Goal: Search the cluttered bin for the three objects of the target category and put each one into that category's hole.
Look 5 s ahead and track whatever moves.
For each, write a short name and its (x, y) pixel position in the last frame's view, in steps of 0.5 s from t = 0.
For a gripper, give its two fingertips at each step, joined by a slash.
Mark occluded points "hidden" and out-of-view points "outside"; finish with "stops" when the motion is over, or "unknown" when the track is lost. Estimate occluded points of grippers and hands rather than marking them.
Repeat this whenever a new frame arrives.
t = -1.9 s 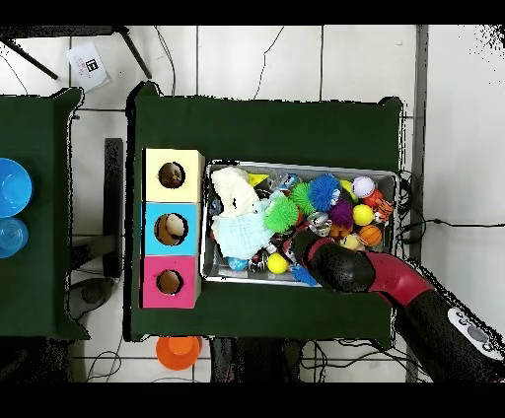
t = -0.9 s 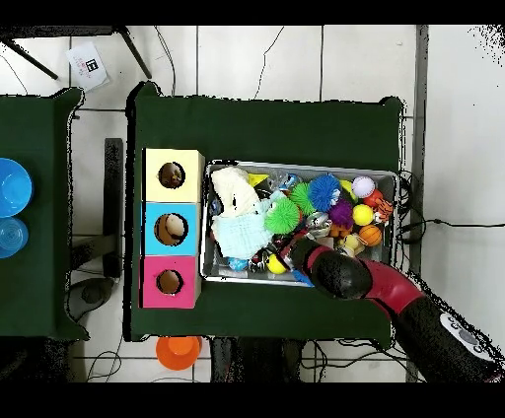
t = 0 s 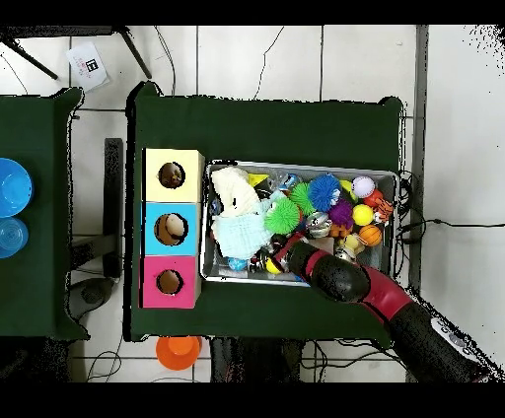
light blue sock: (246, 230) (245, 229) (243, 227) (242, 227) (239, 228) (238, 227) (239, 228) (239, 228) (257, 236) (276, 245) (301, 238)
green spiky ball: (282, 215) (282, 215) (281, 214) (280, 212) (277, 211) (277, 212) (277, 213) (277, 213) (275, 205) (274, 197) (275, 200)
gripper: (264, 246)/(274, 236) (257, 245)/(267, 235) (254, 242)/(263, 231) (249, 242)/(259, 231) (240, 247)/(249, 236) (242, 244)/(248, 236) (248, 239)/(248, 239) (249, 239)/(249, 239) (270, 240)/(270, 240) (296, 246)/(296, 246) (313, 246)/(313, 246)

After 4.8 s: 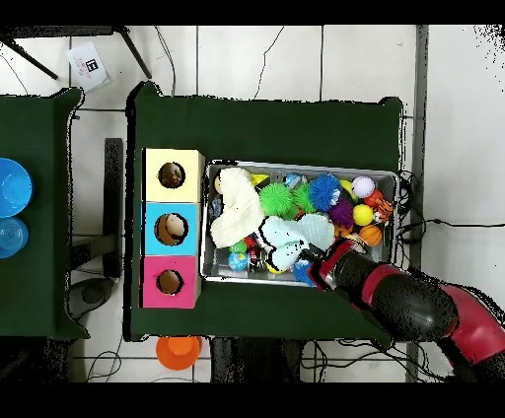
light blue sock: (296, 238) (313, 237) (314, 235) (316, 202) (292, 177) (287, 171) (275, 185) (294, 220) (325, 216) (337, 211) (344, 203)
gripper: (311, 246)/(311, 246) (321, 247)/(321, 247) (337, 241)/(337, 241) (340, 210)/(340, 210) (319, 190)/(319, 190) (308, 183)/(308, 183) (291, 197)/(291, 197) (314, 229)/(314, 229) (350, 226)/(350, 226) (363, 216)/(363, 216) (369, 212)/(371, 208)

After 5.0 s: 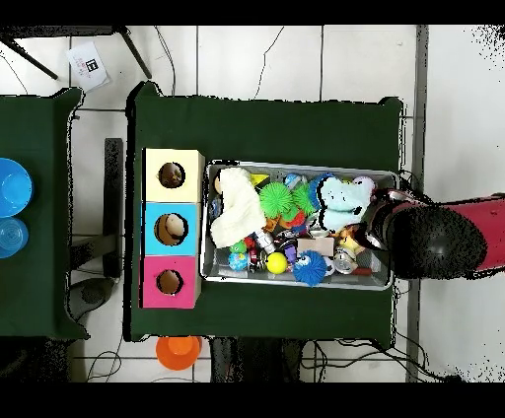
light blue sock: (344, 203) (333, 207) stops
gripper: (369, 212)/(371, 208) (370, 219)/(378, 201) (358, 219)/(366, 201) (327, 206)/(337, 188) (282, 187)/(291, 170) (266, 185)/(275, 170) (271, 198)/(281, 185) (267, 209)/(276, 197) (262, 218)/(272, 206) (244, 222)/(253, 211) (230, 228)/(238, 216)

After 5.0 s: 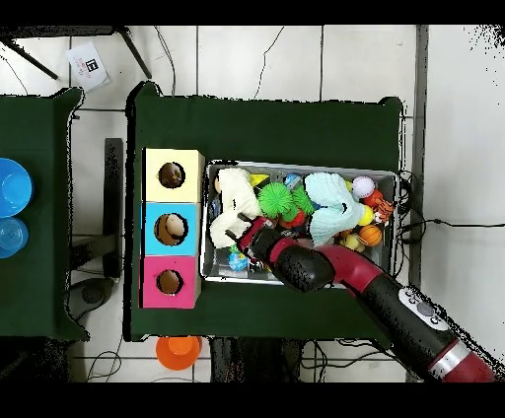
cream sock: (236, 207) (231, 207) (229, 204) (230, 204) (240, 207) (254, 216) (267, 230) (282, 247) (287, 242) (296, 175) (320, 154)
gripper: (230, 228)/(238, 216) (220, 229)/(227, 217) (222, 220)/(222, 220) (223, 220)/(223, 220) (238, 224)/(238, 224) (266, 230)/(266, 230) (284, 244)/(284, 244) (300, 262)/(300, 262) (304, 259)/(304, 259) (310, 181)/(310, 181) (346, 142)/(346, 142)

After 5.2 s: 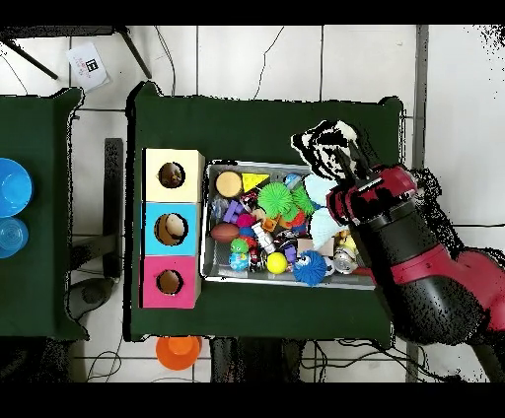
cream sock: (327, 150) (324, 142) (294, 152) (248, 200) (248, 204) (252, 201) (253, 206) (253, 218) stops
gripper: (347, 142)/(347, 142) (341, 136)/(341, 136) (282, 158)/(282, 158) (248, 203)/(248, 203) (256, 210)/(256, 210) (267, 209)/(267, 209) (266, 219)/(270, 204) (274, 212)/(274, 212) (291, 206)/(291, 206) (315, 194)/(315, 194) (321, 190)/(321, 190)

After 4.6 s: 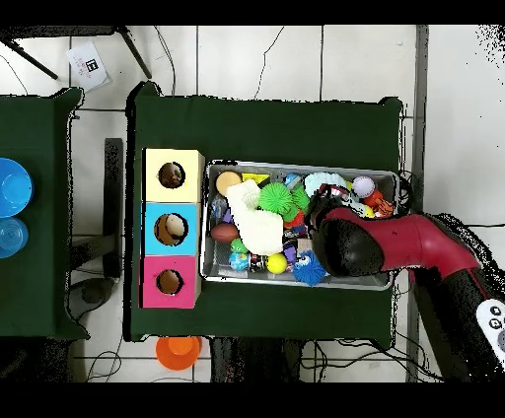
cream sock: (253, 218) (253, 218) (253, 218) (253, 218) (253, 218) (252, 218) (243, 218) (240, 217) (241, 219) (244, 221) (245, 223)
gripper: (319, 192)/(319, 192) (318, 191)/(318, 191) (313, 192)/(313, 192) (314, 194)/(314, 194) (307, 202)/(307, 202) (285, 222)/(285, 222) (249, 222)/(249, 222) (224, 224)/(224, 224) (235, 228)/(235, 228) (258, 227)/(258, 227) (290, 208)/(290, 208)

